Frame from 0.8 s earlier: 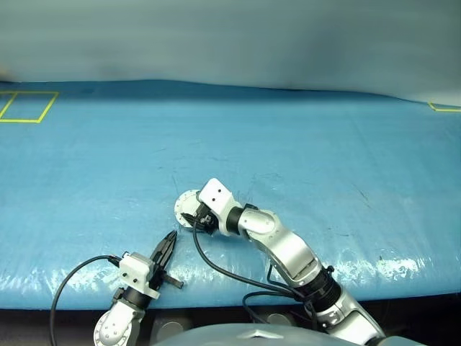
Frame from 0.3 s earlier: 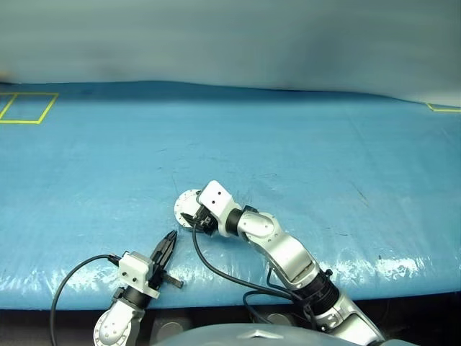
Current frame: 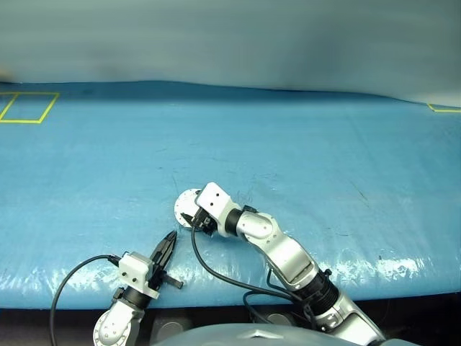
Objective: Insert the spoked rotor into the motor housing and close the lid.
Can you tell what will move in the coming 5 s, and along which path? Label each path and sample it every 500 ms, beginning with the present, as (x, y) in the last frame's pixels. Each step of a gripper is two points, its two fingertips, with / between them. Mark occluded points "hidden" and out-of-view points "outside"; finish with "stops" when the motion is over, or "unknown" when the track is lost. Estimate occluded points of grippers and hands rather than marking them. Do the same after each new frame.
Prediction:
round silver lid: (193, 208) (193, 208) (193, 208) (195, 208) (199, 207) (206, 207) (203, 206) (201, 207) (199, 204) (201, 188) (204, 173)
silver motor housing: (194, 212) (194, 212) (194, 212) (196, 212) (200, 212) (206, 211) (203, 211) (202, 212) (199, 209) (202, 193) (205, 178)
left gripper: (174, 231)/(176, 232) (169, 203)/(171, 203) (173, 193)/(176, 192) (181, 195)/(184, 194) (186, 195)/(189, 197) (190, 196)/(193, 198) (188, 196)/(191, 198) (187, 196)/(190, 198) (184, 196)/(187, 196) (182, 193)/(185, 188) (181, 191)/(182, 180)
right gripper: (180, 213)/(196, 192) (180, 213)/(196, 192) (180, 213)/(196, 192) (182, 213)/(198, 192) (186, 213)/(204, 193) (201, 214)/(223, 196) (214, 212)/(220, 210) (210, 214)/(213, 218) (203, 214)/(206, 221) (205, 199)/(209, 207) (208, 185)/(211, 192)

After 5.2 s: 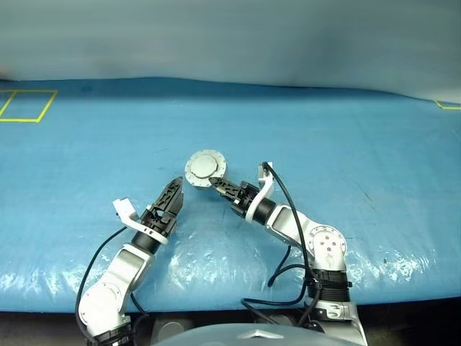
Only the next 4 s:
round silver lid: (205, 167) (192, 173) (181, 179) (167, 172) (182, 136) (188, 137) (183, 145) (185, 146) (189, 143)
silver motor housing: (206, 172) (192, 177) (182, 182) (168, 176) (183, 140) (188, 141) (183, 150) (185, 152) (190, 149)
left gripper: (180, 190)/(181, 177) (183, 189)/(182, 170) (187, 187)/(189, 168) (175, 180)/(176, 163) (189, 143)/(192, 129) (198, 141)/(203, 124) (175, 170)/(185, 158) (154, 192)/(177, 190) (148, 185)/(179, 192)
right gripper: (209, 179)/(212, 186) (196, 186)/(200, 193) (197, 191)/(206, 196) (221, 197)/(247, 189) (222, 206)/(248, 188) (229, 208)/(256, 193) (227, 208)/(255, 194) (227, 205)/(254, 192) (234, 201)/(262, 191)

